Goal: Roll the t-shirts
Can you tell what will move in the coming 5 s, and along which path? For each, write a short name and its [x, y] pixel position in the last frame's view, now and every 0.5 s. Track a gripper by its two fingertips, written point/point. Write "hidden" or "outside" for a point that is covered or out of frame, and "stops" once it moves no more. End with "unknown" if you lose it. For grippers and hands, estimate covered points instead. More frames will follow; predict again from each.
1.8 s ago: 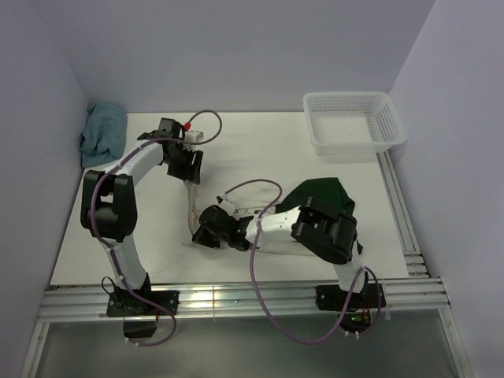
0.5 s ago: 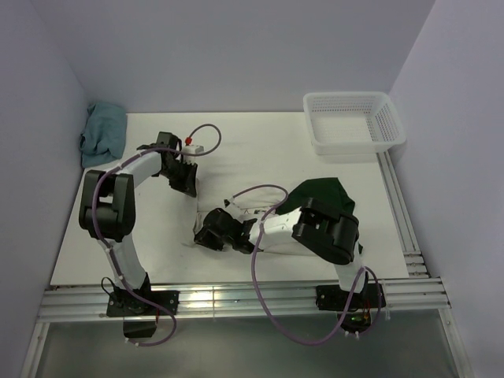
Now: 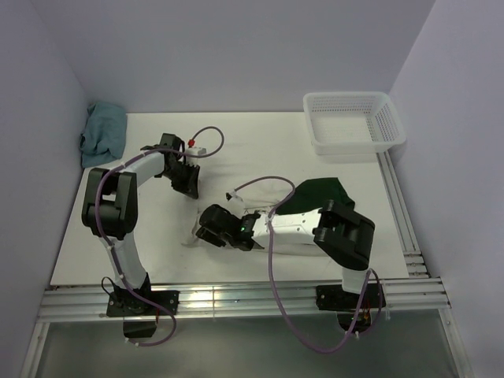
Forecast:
robot's left gripper: [196, 197]/[198, 197] [197, 197]/[199, 197] [197, 196]/[199, 197] [197, 194]/[200, 195] [197, 189]/[202, 191] [190, 169]/[202, 171] [183, 177]/[193, 177] [184, 189]/[194, 189] [189, 190]/[190, 190] [192, 190]/[192, 190] [195, 187]/[195, 187]
robot's right gripper: [198, 233]/[204, 236] [175, 212]/[178, 213] [187, 227]/[196, 228] [181, 233]/[196, 234] [180, 234]/[193, 235] [187, 235]/[193, 235] [185, 234]/[190, 235] [185, 234]/[189, 235] [185, 234]/[189, 235] [187, 235]/[189, 236] [186, 234]/[193, 239]

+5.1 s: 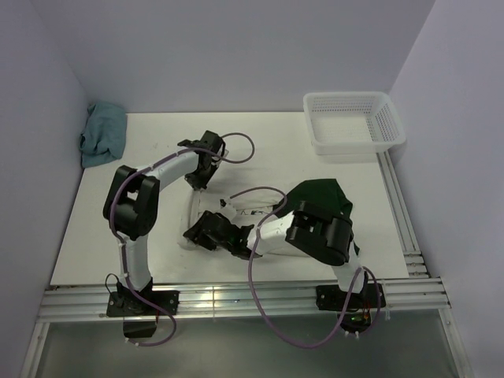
robot's left gripper: [196, 188]/[196, 188] [197, 189]/[197, 189] [197, 189]/[197, 189] [199, 190]/[199, 190] [199, 190]/[199, 190] [200, 191]/[201, 191] [202, 183]/[212, 190] [190, 171]/[202, 176] [191, 198]/[201, 200] [199, 201]/[201, 201] [198, 201]/[198, 201]
robot's right gripper: [185, 234]/[193, 239] [186, 232]/[197, 235] [180, 232]/[193, 233] [177, 234]/[193, 235] [175, 237]/[190, 237] [186, 237]/[189, 237] [191, 239]/[192, 239] [195, 240]/[196, 241] [195, 241]/[196, 241] [196, 241]/[197, 242] [195, 237]/[203, 242]

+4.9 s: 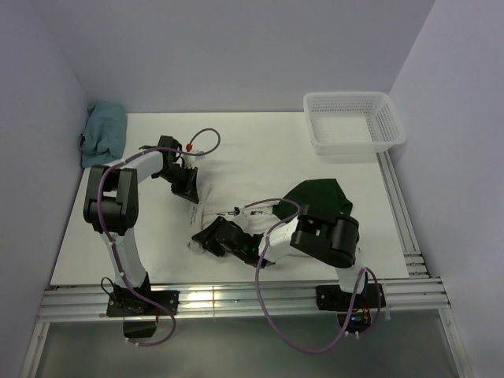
robot's left gripper: [198, 202]/[198, 202] [198, 202]/[198, 202] [199, 202]/[199, 202] [199, 202]/[199, 202] [199, 200]/[200, 200] [200, 191]/[211, 194] [196, 188]/[207, 191] [203, 202]/[213, 204] [206, 199]/[206, 199] stops
robot's right gripper: [194, 237]/[201, 243] [204, 234]/[216, 240] [180, 219]/[193, 221] [190, 232]/[202, 232] [188, 238]/[201, 238] [199, 241]/[201, 241] [205, 242]/[206, 243] [204, 241]/[205, 242] [202, 238]/[206, 242] [198, 238]/[212, 242] [199, 234]/[212, 234]

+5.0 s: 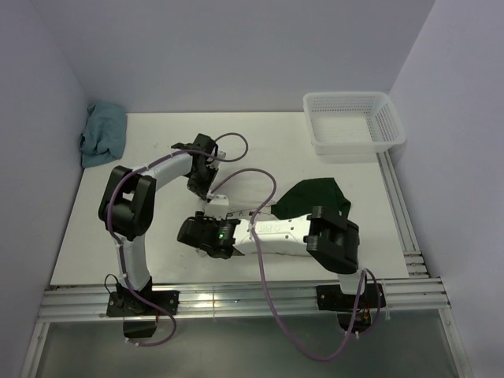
robot's left gripper: [205, 198]/[205, 198] [205, 198]/[205, 198] [203, 197]/[207, 199] [205, 182]/[217, 186] [195, 179]/[207, 182] [204, 196]/[213, 197] [209, 198]/[210, 198] [209, 198]/[209, 198] stops
robot's right gripper: [199, 234]/[212, 234] [195, 230]/[205, 230] [197, 233]/[210, 233] [200, 235]/[209, 235] [208, 236]/[210, 237] [208, 235]/[210, 236] [208, 235]/[210, 236] [198, 233]/[208, 237] [199, 249]/[210, 252] [210, 251]/[225, 252] [190, 220]/[204, 220]

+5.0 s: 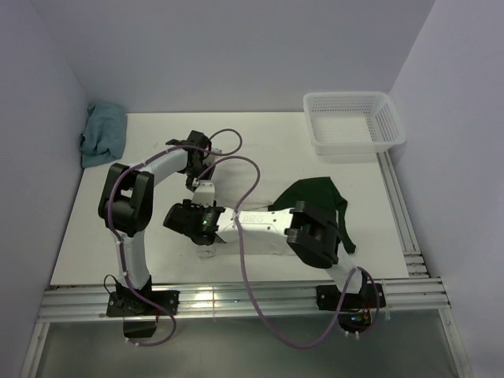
robot's left gripper: [206, 198]/[206, 198] [206, 198]/[206, 198] [205, 196]/[209, 197] [201, 174]/[214, 178] [201, 204]/[212, 206] [208, 202]/[208, 202] [209, 202]/[209, 202] [209, 201]/[209, 201] [210, 202]/[210, 202] [206, 199]/[215, 202] [206, 187]/[221, 191]
robot's right gripper: [191, 221]/[205, 221] [199, 225]/[212, 225] [206, 229]/[212, 229] [210, 229]/[214, 230] [205, 225]/[207, 226] [205, 223]/[211, 227] [203, 235]/[216, 238] [202, 227]/[213, 227] [198, 222]/[206, 222] [203, 228]/[215, 228] [203, 232]/[217, 232]

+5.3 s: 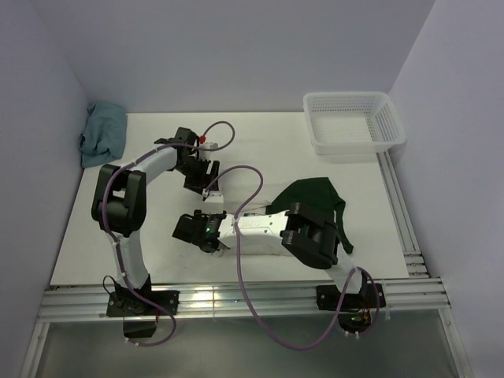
white and dark green t-shirt: [277, 218] [279, 219] [280, 219] [280, 219] [270, 216] [262, 214] [261, 213] [261, 213] [265, 214] [268, 215] [269, 216]
robot's left gripper: [205, 194]/[219, 195] [203, 192]/[215, 192] [203, 190]/[214, 190] [211, 201]/[221, 200] [205, 199]/[205, 199] [197, 197]/[197, 197] [200, 195]/[200, 195] [201, 195]/[201, 195] [202, 194]/[205, 195] [200, 177]/[213, 178] [202, 203]/[212, 202]
robot's right gripper: [204, 233]/[218, 233] [214, 233]/[216, 233] [216, 233]/[217, 233] [215, 232]/[215, 232] [204, 229]/[205, 229] [195, 229]/[205, 233] [188, 222]/[202, 222] [192, 232]/[206, 231] [200, 235]/[203, 235] [210, 239]/[213, 239] [207, 237]/[209, 239]

